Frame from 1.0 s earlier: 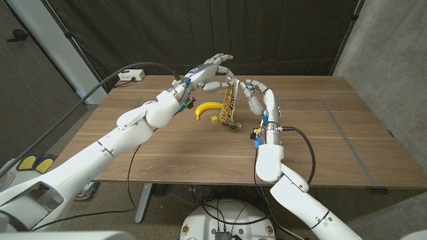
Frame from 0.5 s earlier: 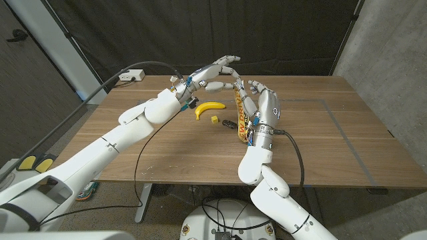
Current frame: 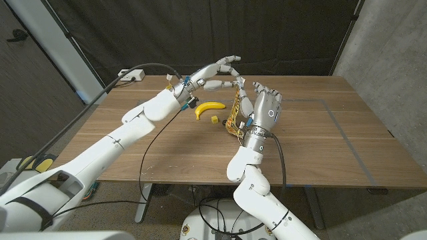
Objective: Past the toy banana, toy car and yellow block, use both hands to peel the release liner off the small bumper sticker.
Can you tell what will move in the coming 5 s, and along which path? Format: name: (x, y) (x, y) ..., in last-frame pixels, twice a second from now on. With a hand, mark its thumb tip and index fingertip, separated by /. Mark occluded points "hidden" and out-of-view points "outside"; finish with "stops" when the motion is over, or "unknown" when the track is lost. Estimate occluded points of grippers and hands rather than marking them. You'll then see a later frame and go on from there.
yellow and orange bumper sticker: (236, 112) (245, 110) (252, 111) (234, 112) (237, 110) (241, 107) (243, 107) (241, 108) stops
white release liner: (238, 111) (246, 108) (253, 110) (236, 111) (240, 106) (244, 102) (247, 99) (247, 99) (248, 99) (249, 97) (252, 94)
left robot hand: (238, 83)/(240, 79) (239, 83)/(241, 79) (239, 85)/(241, 81) (238, 84)/(241, 80) (238, 84)/(240, 80) (238, 85)/(240, 80) (237, 88)/(239, 84) (235, 92)/(237, 88) (231, 99)/(232, 95) (225, 102)/(227, 98) (222, 104)/(222, 100)
right robot hand: (240, 85)/(254, 83) (243, 81)/(253, 84) (246, 80)/(252, 82) (244, 81)/(253, 81) (245, 83)/(252, 83) (247, 83)/(252, 85) (251, 82)/(255, 84) (252, 84)/(257, 86) (255, 85)/(260, 87) (260, 83)/(265, 85) (265, 81)/(270, 83)

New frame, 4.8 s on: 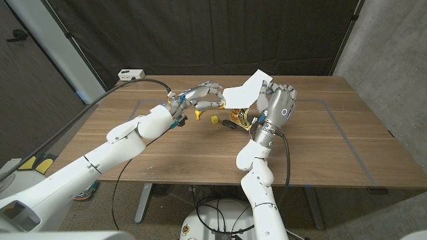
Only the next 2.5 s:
yellow and orange bumper sticker: (239, 108) (237, 107) (236, 107) (235, 107) (238, 126) (240, 136)
white release liner: (252, 94) (253, 92) (254, 93) (253, 94) (251, 116) (250, 127)
left robot hand: (223, 104)/(223, 100) (220, 105)/(221, 101) (218, 106)/(219, 102) (216, 104)/(216, 100) (216, 97)/(212, 82) (214, 91)/(208, 70)
right robot hand: (264, 81)/(269, 83) (267, 80)/(272, 82) (269, 80)/(274, 82) (268, 80)/(273, 82) (265, 77)/(282, 71) (268, 74)/(285, 66)

